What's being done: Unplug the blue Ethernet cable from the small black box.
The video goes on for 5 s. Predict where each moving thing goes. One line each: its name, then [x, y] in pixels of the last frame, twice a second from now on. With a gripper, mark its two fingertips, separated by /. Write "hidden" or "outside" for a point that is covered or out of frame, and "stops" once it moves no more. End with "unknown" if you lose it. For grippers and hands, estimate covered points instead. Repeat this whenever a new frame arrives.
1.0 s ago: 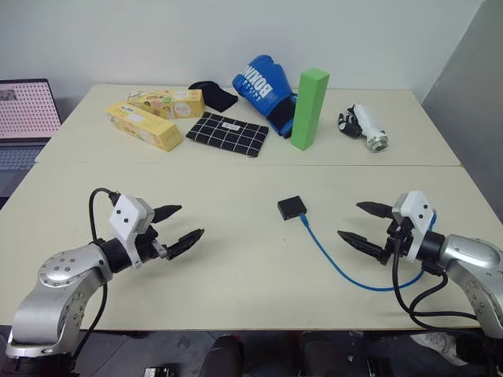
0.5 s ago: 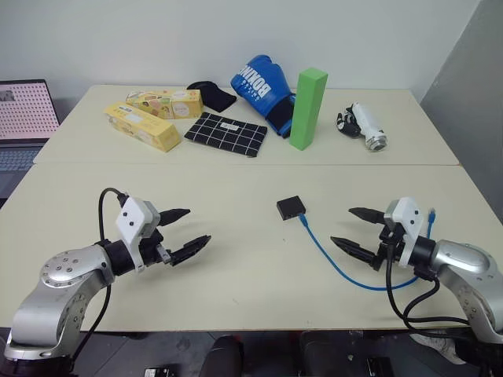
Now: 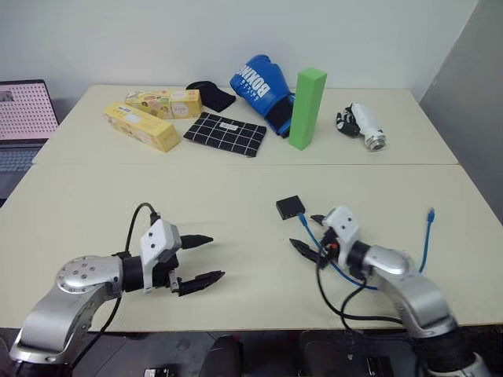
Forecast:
small black box: [291, 207] [290, 208] [279, 211] [254, 217] [240, 223] [241, 218] [245, 220] [254, 227] [260, 233] stops
blue Ethernet cable: [371, 287] [371, 287] [368, 279] [360, 259] [355, 244] [356, 243] [358, 247] [363, 249] [368, 251] [368, 254] [368, 256]
left gripper: [213, 240]/[225, 273] [220, 228]/[230, 262] [223, 223]/[234, 252] [232, 217]/[243, 236] [243, 215]/[248, 228] [245, 220]/[248, 225] [249, 221]/[251, 226] [257, 228]/[258, 234] [263, 233]/[263, 240] [263, 234]/[263, 240] [262, 237]/[263, 244]
right gripper: [310, 217]/[289, 239] [306, 217]/[290, 226] [295, 215]/[290, 221] [274, 209]/[274, 216] [260, 206]/[261, 214] [261, 202]/[262, 213] [268, 205]/[268, 227] [274, 210]/[271, 233] [278, 214]/[273, 236] [277, 222]/[275, 230] [276, 229]/[276, 234]

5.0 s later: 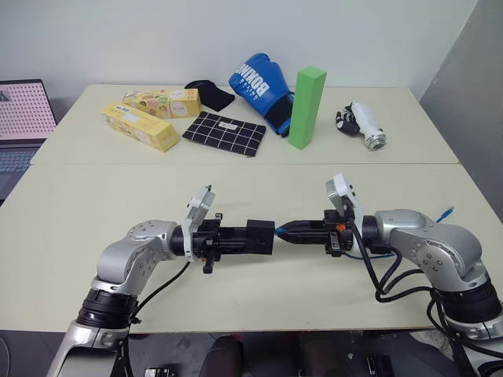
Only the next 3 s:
small black box: [260, 237] [252, 229] [244, 220] [226, 202] [159, 178] [156, 193] [156, 193]
blue Ethernet cable: [368, 256] [377, 255] [387, 255] [395, 256] stops
left gripper: [262, 237]/[263, 244] [254, 229]/[256, 235] [247, 220]/[249, 226] [229, 201]/[232, 207] [156, 175]/[169, 180] [145, 191]/[173, 188] [146, 211]/[173, 219]
right gripper: [276, 229]/[276, 234] [297, 212]/[295, 215] [318, 194]/[315, 196] [342, 167]/[323, 180] [268, 179]/[258, 205] [263, 185]/[254, 212] [303, 192]/[290, 213]

